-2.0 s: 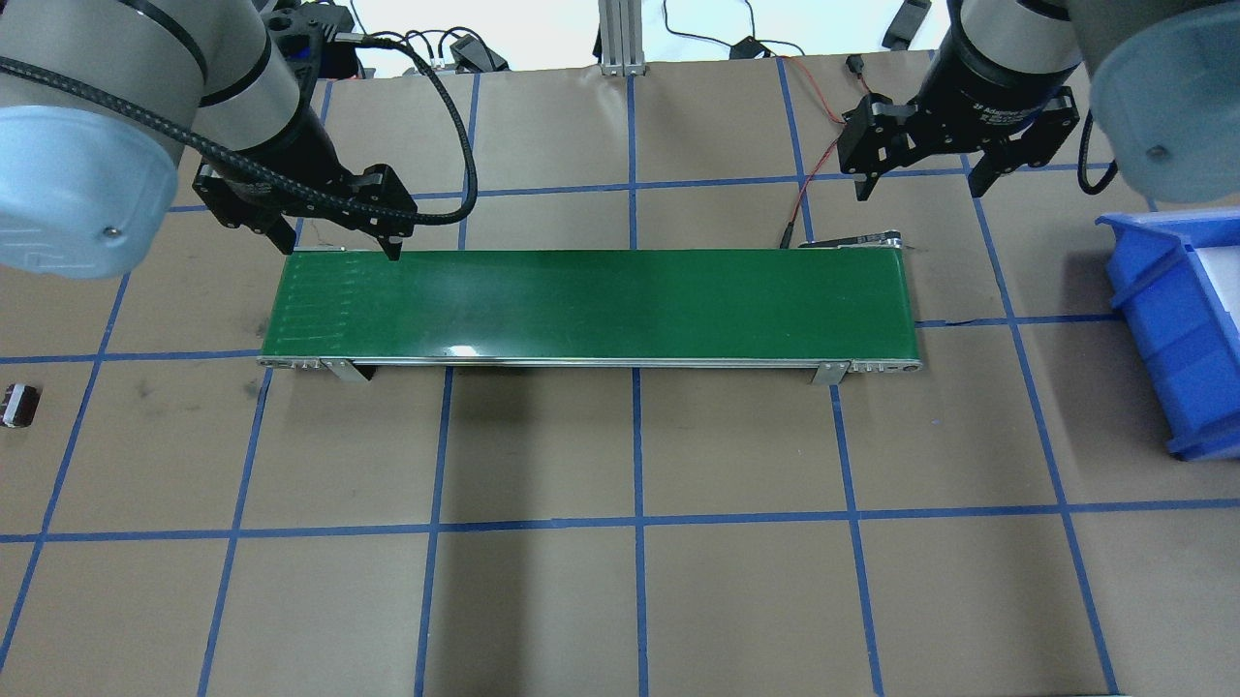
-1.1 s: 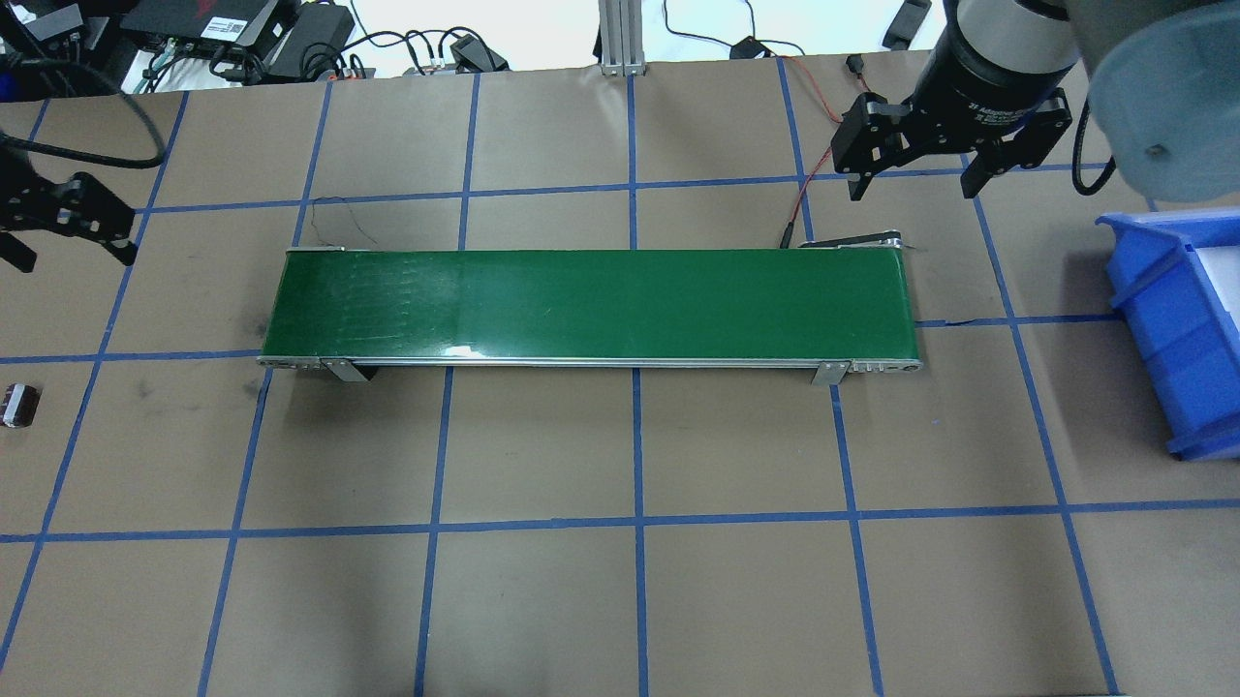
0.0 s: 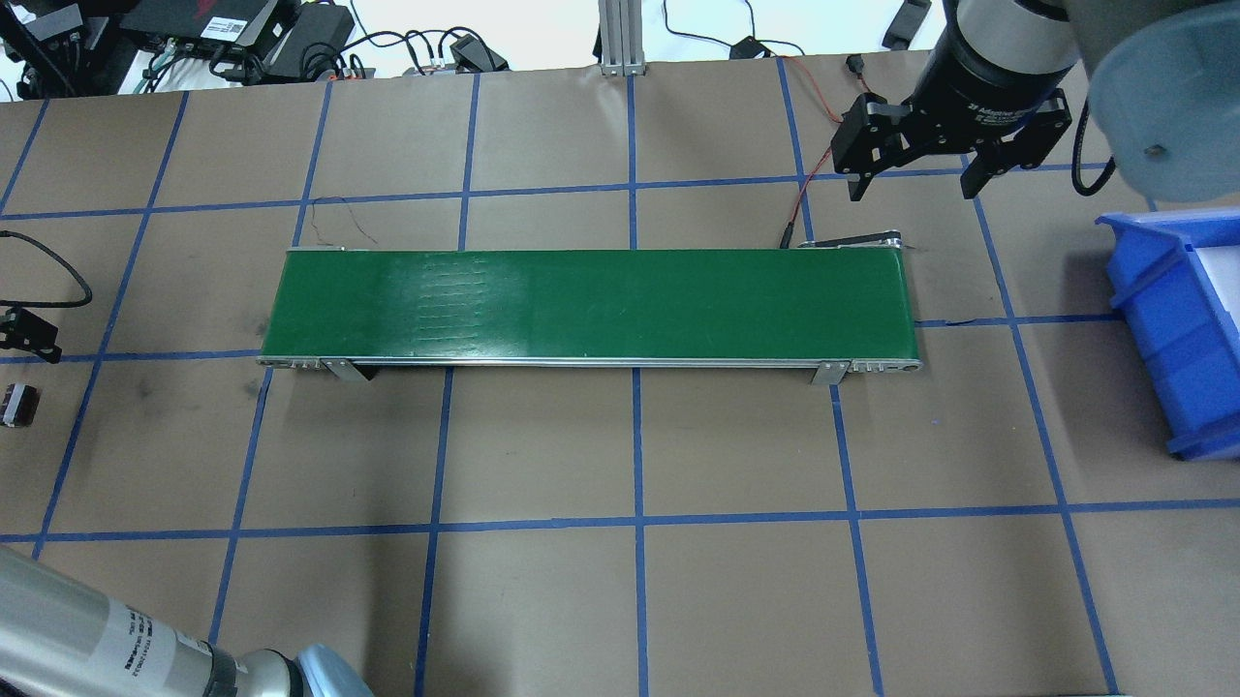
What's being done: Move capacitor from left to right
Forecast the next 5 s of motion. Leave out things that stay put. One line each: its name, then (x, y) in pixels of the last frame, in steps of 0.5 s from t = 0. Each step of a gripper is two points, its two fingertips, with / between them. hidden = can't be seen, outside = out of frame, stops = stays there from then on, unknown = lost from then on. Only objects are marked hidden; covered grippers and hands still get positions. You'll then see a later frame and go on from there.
small dark capacitor: (19, 405) (19, 405) (20, 404) (65, 325) (113, 247) (295, 224) (313, 256) (304, 275) (333, 281) (368, 281) (399, 281)
robot's left gripper: outside/(49, 357) outside/(50, 384) (7, 405)/(32, 402) outside/(14, 374) (107, 236)/(133, 239) (293, 212)/(316, 215) (309, 250)/(332, 254) (297, 273)/(321, 275) (303, 253)/(367, 258) (268, 234)/(356, 244) (257, 236)/(348, 246)
robot's right gripper: (857, 193)/(958, 193) (857, 193)/(958, 193) (857, 193)/(958, 193) (857, 193)/(959, 193) (857, 193)/(959, 193) (857, 193)/(958, 193) (857, 193)/(958, 193) (857, 193)/(958, 193) (857, 193)/(958, 193) (854, 193)/(953, 193) (822, 219)/(909, 219)

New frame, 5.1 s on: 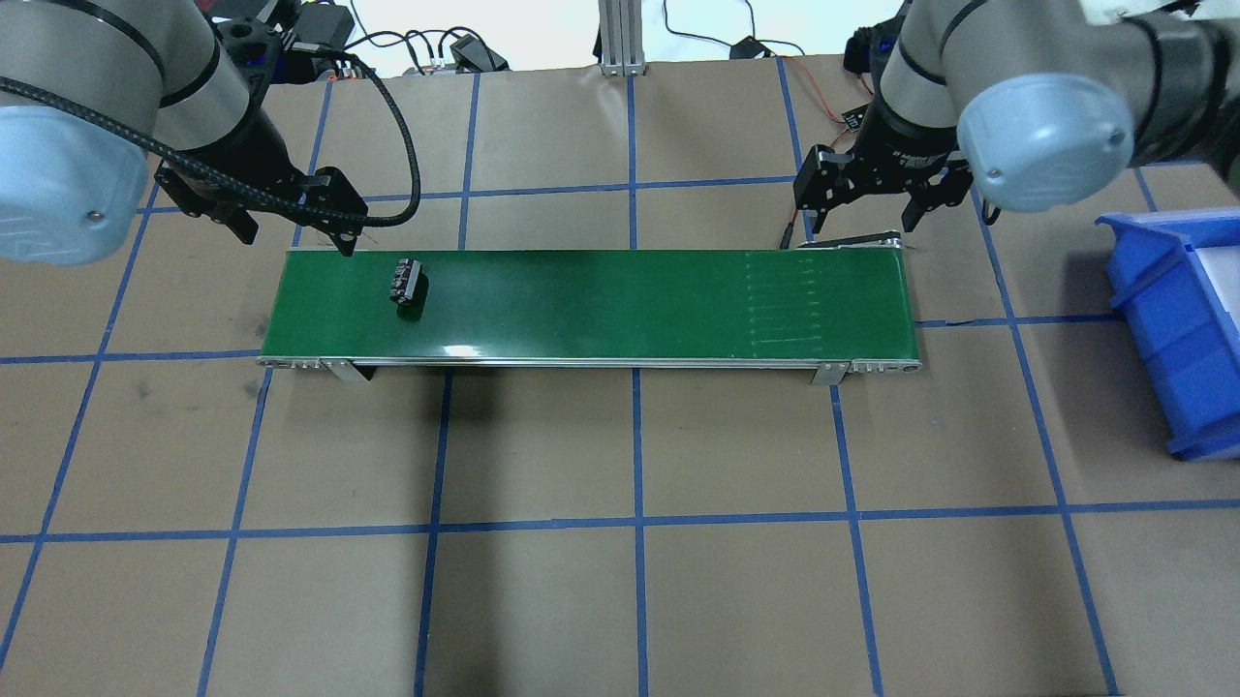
small dark capacitor: (405, 281) (438, 281) (471, 281) (502, 281) (532, 281) (567, 281) (602, 281) (637, 281) (669, 281) (705, 281) (740, 281)
robot's right gripper: (815, 230)/(899, 230) (794, 276)/(868, 276) (794, 276)/(868, 276) (774, 279)/(844, 286) stops

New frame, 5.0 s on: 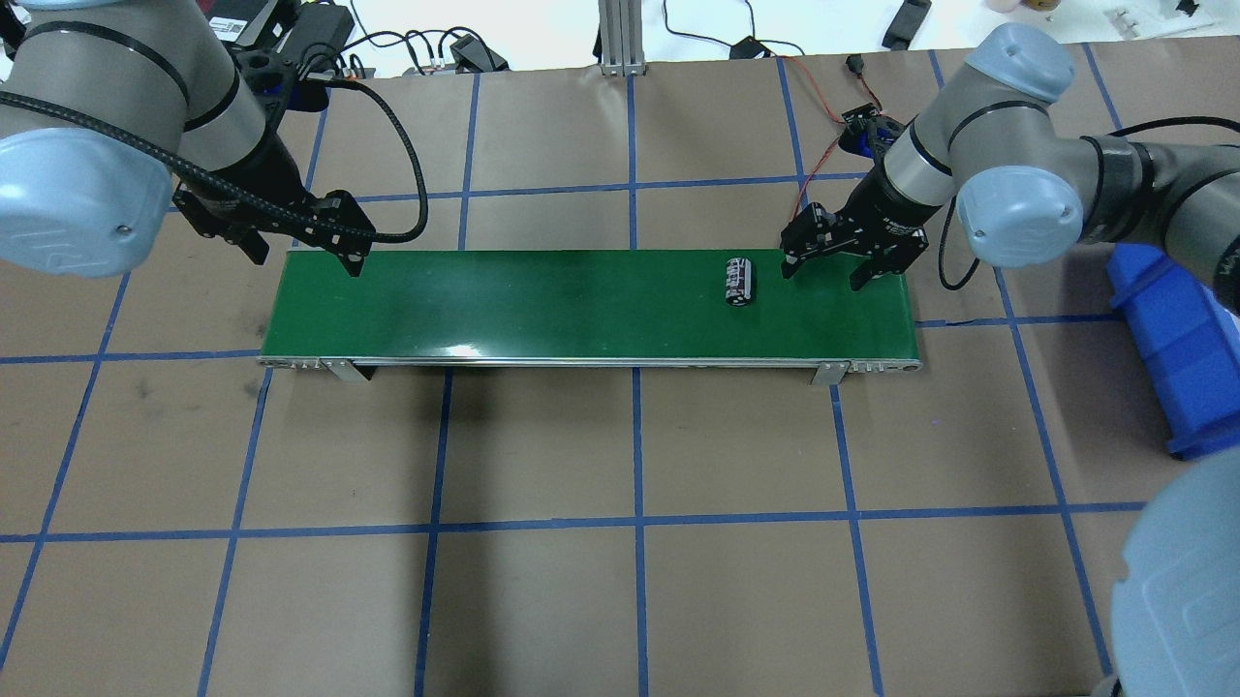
small dark capacitor: (738, 281) (771, 281) (807, 281) (834, 281) (856, 282) (900, 237) (1056, 204) hidden (1238, 312) stops
robot's right gripper: (782, 279)/(843, 291) (781, 279)/(843, 292) (781, 280)/(843, 292) (800, 287)/(856, 295) (834, 292)/(858, 294) (872, 250)/(897, 250) (1017, 215)/(1045, 211) (1233, 259)/outside (1238, 312)/outside (1210, 332)/(1230, 324) (1207, 330)/outside

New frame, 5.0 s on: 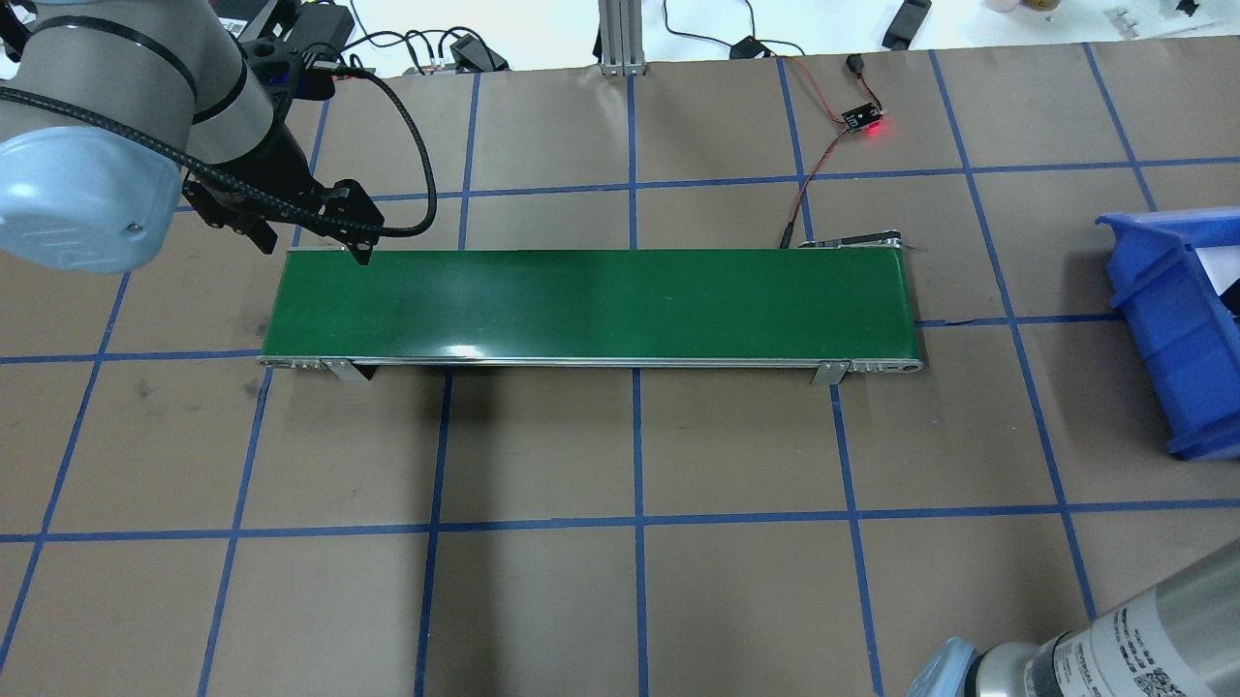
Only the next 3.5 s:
robot's left gripper: (276, 247)/(364, 256) (299, 252)/(389, 257) (305, 253)/(394, 257) stops
robot's right gripper: (1208, 330)/outside (1205, 327)/outside outside outside (1226, 228)/outside (922, 183)/(1017, 167) (797, 204)/(894, 194) (796, 207)/(894, 196)

